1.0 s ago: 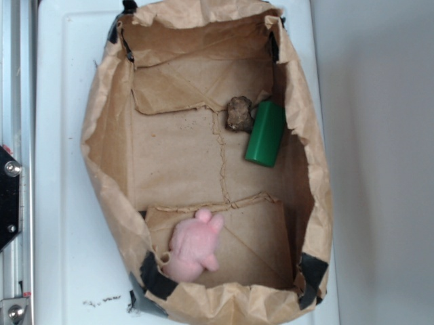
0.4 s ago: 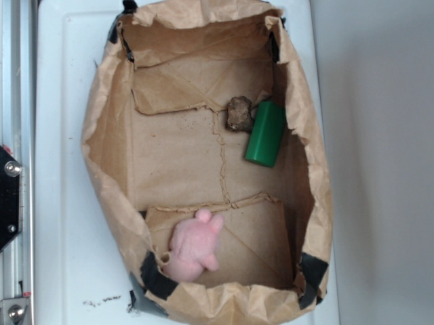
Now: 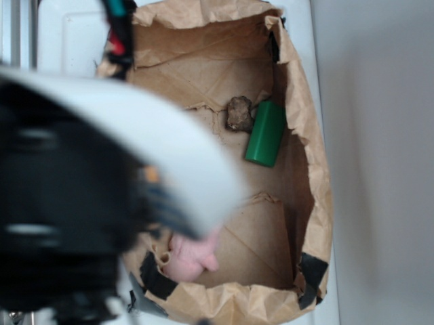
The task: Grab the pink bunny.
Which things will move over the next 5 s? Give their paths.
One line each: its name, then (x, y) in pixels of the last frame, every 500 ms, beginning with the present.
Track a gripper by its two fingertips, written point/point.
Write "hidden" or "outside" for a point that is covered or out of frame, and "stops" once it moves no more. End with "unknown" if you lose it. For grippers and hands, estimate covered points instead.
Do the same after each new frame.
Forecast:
robot's right gripper: (106, 164)/(118, 273) (212, 114)/(241, 194) (216, 115)/(246, 181) (215, 123)/(247, 188) (194, 165)/(223, 226) (183, 221)/(211, 286) (173, 239)/(205, 301) (149, 266)/outside (147, 268)/outside (158, 243)/(199, 306) (156, 242)/(198, 305)

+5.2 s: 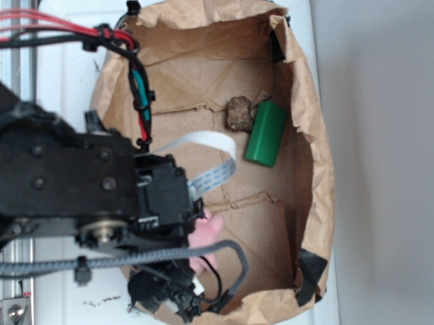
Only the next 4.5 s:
pink plush bunny: (194, 246) (194, 246) (193, 246) (188, 245) (182, 243) (179, 228) (175, 205) (172, 184) (183, 183) (200, 183)
robot's right gripper: (156, 242)/(199, 305) (215, 229)/(252, 283) (219, 227)/(254, 280) (195, 234)/(226, 289) (185, 241)/(208, 282) (190, 240)/(209, 273) (201, 206)/(212, 239) (212, 162)/(223, 199) (232, 152)/(242, 194) (253, 149)/(260, 194)

